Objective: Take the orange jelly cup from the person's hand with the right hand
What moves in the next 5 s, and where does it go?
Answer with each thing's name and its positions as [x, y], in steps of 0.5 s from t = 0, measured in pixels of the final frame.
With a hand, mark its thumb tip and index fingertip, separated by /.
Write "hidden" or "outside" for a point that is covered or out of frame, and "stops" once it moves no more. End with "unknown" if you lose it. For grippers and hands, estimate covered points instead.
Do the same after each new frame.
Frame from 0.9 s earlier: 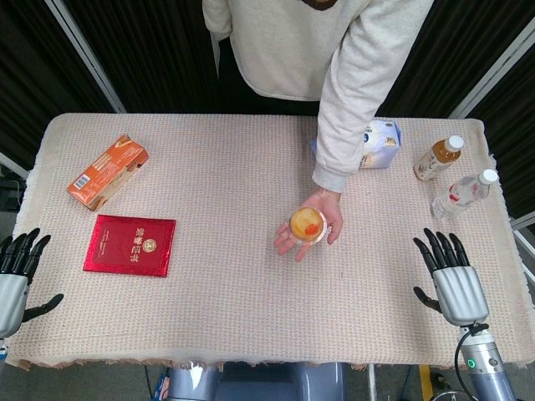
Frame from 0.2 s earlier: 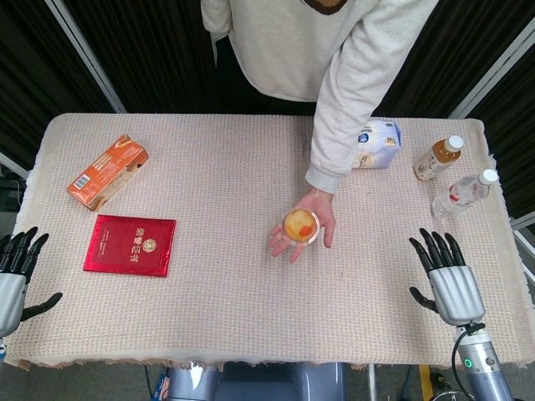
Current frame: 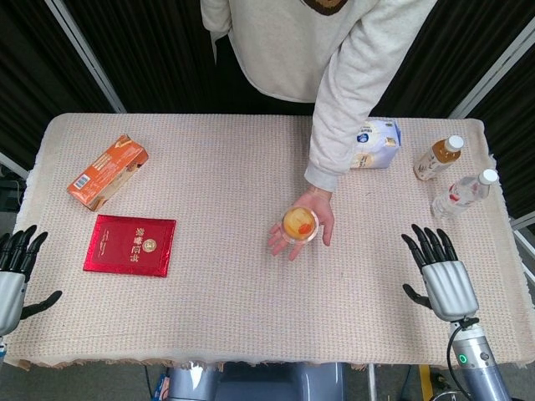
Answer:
orange jelly cup: [299, 225] [304, 222] [296, 221] [289, 217] [289, 217] [292, 221] [293, 224] [324, 246] [356, 275] [364, 285] [364, 285]
right robot hand: [404, 285]/[402, 235] [364, 256]/[359, 207] [308, 256]/[299, 211] [296, 244]/[289, 200] [285, 238]/[280, 198] [279, 234]/[275, 205] [280, 234]/[277, 211] [314, 254]/[312, 232] [348, 282]/[347, 261] [359, 293]/[354, 265] [375, 287]/[368, 244]
person's hand: [327, 245]/[290, 260] [331, 242]/[295, 257] [324, 240]/[292, 255] [315, 236]/[280, 250] [314, 234]/[277, 249] [318, 235]/[280, 250] [317, 235]/[279, 250] [318, 232]/[280, 245] [323, 228]/[285, 240] [327, 225]/[290, 237] [329, 223]/[291, 235]

